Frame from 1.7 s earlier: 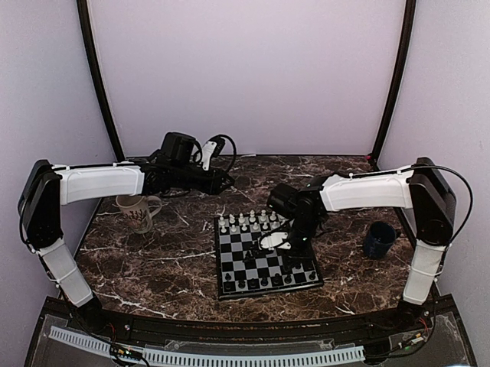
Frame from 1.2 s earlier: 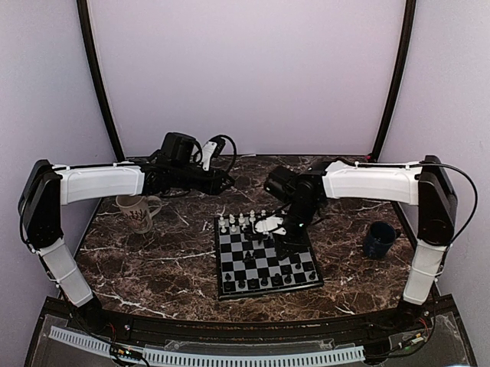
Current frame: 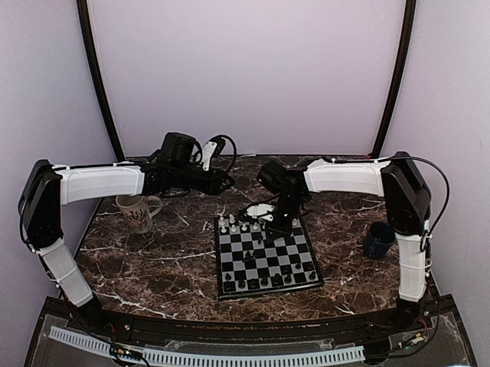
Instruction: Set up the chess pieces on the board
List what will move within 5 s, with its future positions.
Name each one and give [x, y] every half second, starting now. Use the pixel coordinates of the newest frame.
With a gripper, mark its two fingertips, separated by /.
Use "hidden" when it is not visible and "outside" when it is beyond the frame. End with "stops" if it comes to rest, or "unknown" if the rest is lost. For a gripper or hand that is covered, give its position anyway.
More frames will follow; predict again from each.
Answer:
black pawn: [269, 240] [272, 251] [274, 263] [275, 269] stops
right gripper: [266, 238]/[271, 241] [269, 248]/[274, 251] [272, 260]/[277, 263] [273, 266]/[278, 269] [273, 255]/[278, 258] [270, 238]/[275, 243] [260, 234]/[265, 238] [258, 238]/[262, 242] [256, 239]/[261, 243] stops

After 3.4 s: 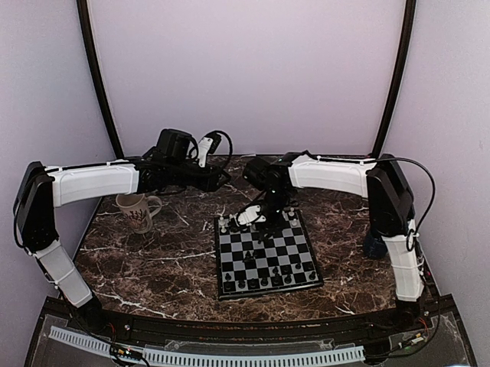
black pawn: [260, 240] [258, 241] [257, 241] [255, 242] [254, 243] [252, 243] [251, 244] stops
left gripper: [231, 177]/[230, 180] [231, 177]/[230, 180] [231, 177]/[230, 180] [232, 177]/[230, 180] [232, 177]/[230, 180] [232, 177]/[230, 180] [233, 184]/[231, 187] [237, 222]/[231, 226] [241, 245]/[234, 249] [248, 245]/[239, 250] [252, 245]/[243, 250]
right gripper: [258, 238]/[263, 242] [257, 239]/[261, 243] [255, 240]/[260, 244] [254, 241]/[259, 245] [252, 241]/[257, 246] [251, 242]/[256, 247] [254, 241]/[260, 246] [284, 228]/[289, 232] [302, 221]/[306, 225] stops

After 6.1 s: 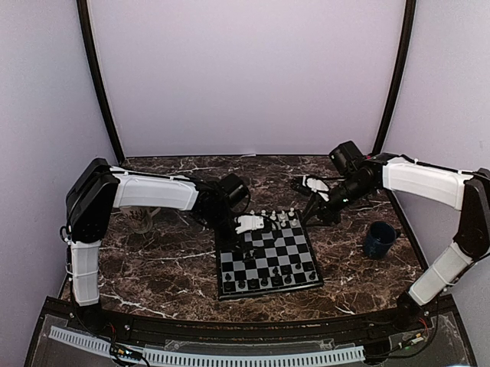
black pawn: [247, 245] [256, 224] [265, 203] [266, 200] [266, 200] [266, 214] [266, 232] [262, 258] [263, 271] stops
left gripper: [250, 245]/[244, 249] [257, 224]/[253, 228] [264, 202]/[263, 207] [266, 200]/[265, 204] [266, 200]/[265, 204] [247, 199]/[245, 204] [222, 198]/[220, 203] [219, 198]/[216, 203] [216, 200]/[213, 205] [216, 202]/[213, 207] [215, 205]/[212, 209]
right gripper: [301, 222]/[306, 226] [289, 207]/[294, 212] [277, 192]/[281, 198] [267, 196]/[270, 202] [266, 197]/[269, 201] [265, 211]/[268, 215] [264, 230]/[268, 233] [260, 255]/[264, 258] [260, 268]/[265, 271] [259, 265]/[264, 268] [254, 251]/[259, 255]

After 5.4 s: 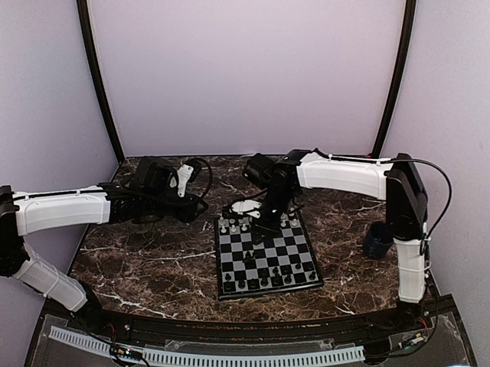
black pawn: [253, 254] [253, 254] [254, 252] [256, 243] [250, 268] [251, 273] stops
right gripper: [253, 240]/[257, 245] [251, 246]/[256, 250] [252, 249]/[256, 252] [254, 241]/[259, 244] [247, 265]/[252, 268] [249, 270]/[253, 273] [250, 263]/[256, 267] [254, 248]/[260, 253] [253, 247]/[258, 252] [249, 255]/[254, 260] [248, 259]/[253, 262]

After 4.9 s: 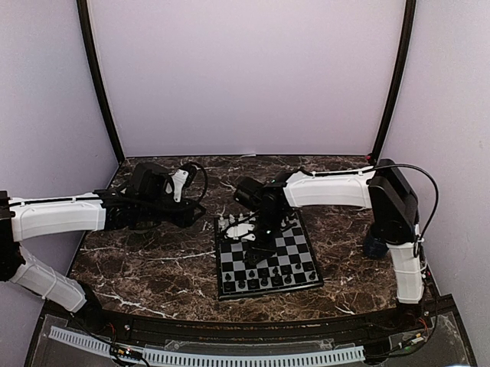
black pawn: [249, 257] [258, 261] [259, 261] [261, 236] [262, 217] [259, 212] [257, 211] [263, 210] [278, 209] [294, 207] [300, 255]
left gripper: [206, 209]/[203, 214] [208, 212]/[205, 216] [209, 214]/[206, 219] [225, 210]/[223, 215] [246, 202]/[243, 209] [255, 200]/[252, 209] [257, 203]/[254, 211] [263, 206]/[260, 211] [279, 205]/[276, 209] [295, 205]/[291, 208] [302, 253]/[297, 256]
right gripper: [246, 258]/[251, 262] [255, 259]/[260, 263] [257, 259]/[262, 262] [259, 234]/[263, 237] [260, 216]/[264, 219] [258, 210]/[261, 213] [256, 209]/[260, 213] [266, 209]/[270, 212] [293, 209]/[297, 212] [320, 208]/[324, 212] [322, 207]/[325, 211]

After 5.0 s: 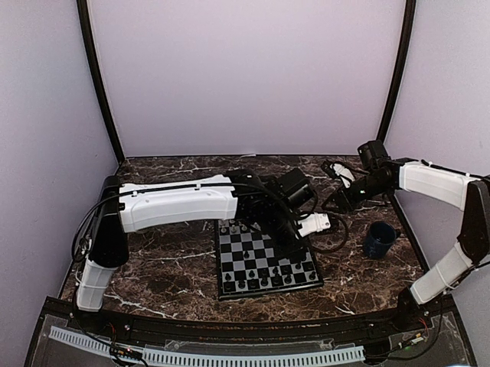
black pawn: [300, 258] [307, 265] stops
black pawn: [247, 254] [247, 254] [247, 254] [247, 254] [247, 254] [247, 254] [247, 254] [246, 254] [245, 254] [243, 257] [239, 267]
left gripper: [302, 256]/[297, 259] [309, 264]/[304, 267] [310, 264]/[305, 267] [311, 264]/[305, 267] [303, 262]/[297, 265] [281, 256]/[274, 259] [259, 250]/[251, 253] [249, 253]/[242, 256] [247, 254]/[242, 256] [246, 257]/[240, 259] [242, 266]/[236, 268]

